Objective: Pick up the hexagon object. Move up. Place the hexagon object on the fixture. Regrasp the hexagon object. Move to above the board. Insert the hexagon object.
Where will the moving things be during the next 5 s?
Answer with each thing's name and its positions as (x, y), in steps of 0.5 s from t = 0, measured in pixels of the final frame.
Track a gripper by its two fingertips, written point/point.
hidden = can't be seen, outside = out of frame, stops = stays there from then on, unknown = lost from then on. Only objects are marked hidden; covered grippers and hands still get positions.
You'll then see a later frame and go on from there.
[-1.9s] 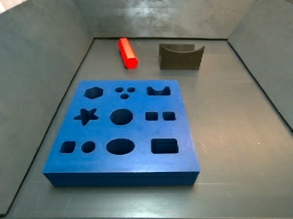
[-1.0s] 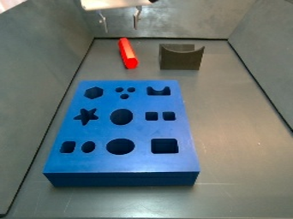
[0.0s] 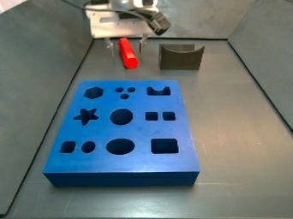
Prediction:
red hexagonal peg: (128, 54) (126, 54) (125, 53) (124, 52) (126, 49) (123, 36) (123, 21) (122, 4) (125, 0) (140, 1) (155, 3)
gripper: (141, 53)/(117, 56) (139, 56)/(115, 59) (131, 57)/(121, 58) (130, 56)/(120, 57) (132, 53)/(122, 55) (130, 40)/(119, 41) (131, 26)/(119, 27) (129, 7)/(117, 8) (136, 2)/(122, 2) (151, 4)/(137, 5) (166, 7)/(152, 7)

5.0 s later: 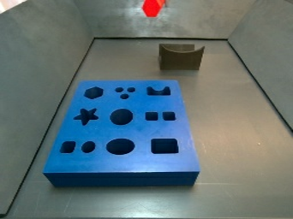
red hexagonal peg: (155, 3) (169, 1) (181, 1) (185, 1) (184, 12) (183, 30) (183, 44) stops
gripper: (166, 7)/(152, 7) (178, 6)/(164, 7) (190, 6)/(176, 7) (194, 6)/(180, 6) (192, 14)/(178, 15) (190, 38)/(177, 38) (190, 49)/(178, 48) (198, 47)/(171, 46) (203, 25)/(174, 25) (211, 5)/(178, 4) outside

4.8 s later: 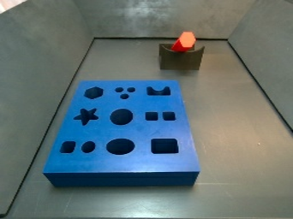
red hexagonal peg: (182, 46) (182, 46) (182, 46) (182, 46) (182, 46) (182, 46) (182, 46) (182, 46) (182, 46) (182, 45) (185, 31)
gripper: outside outside outside outside outside outside outside (208, 1)/outside (203, 28)/(173, 28) (194, 45)/(177, 45) (195, 31)/(182, 30)

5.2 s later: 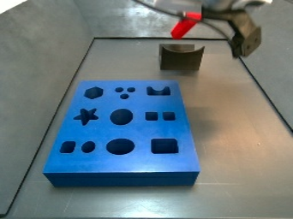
red hexagonal peg: (187, 22) hidden hidden (167, 0) (156, 1) (142, 2) (141, 6) (141, 8) (133, 8) (124, 9) (111, 8)
gripper: (196, 21)/(182, 20) outside outside outside outside outside outside outside outside outside outside

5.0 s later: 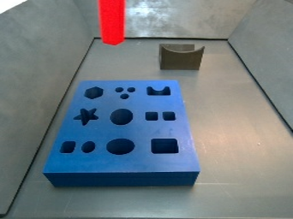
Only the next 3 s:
red hexagonal peg: (111, 8) (97, 27) (86, 38) (81, 52) (85, 63) (89, 69) (92, 74)
gripper: outside (109, 1)/outside (98, 24)/(76, 18) (92, 40)/(72, 34) (95, 49)/(76, 44) (99, 57)/(83, 51) (101, 63)/(86, 58)

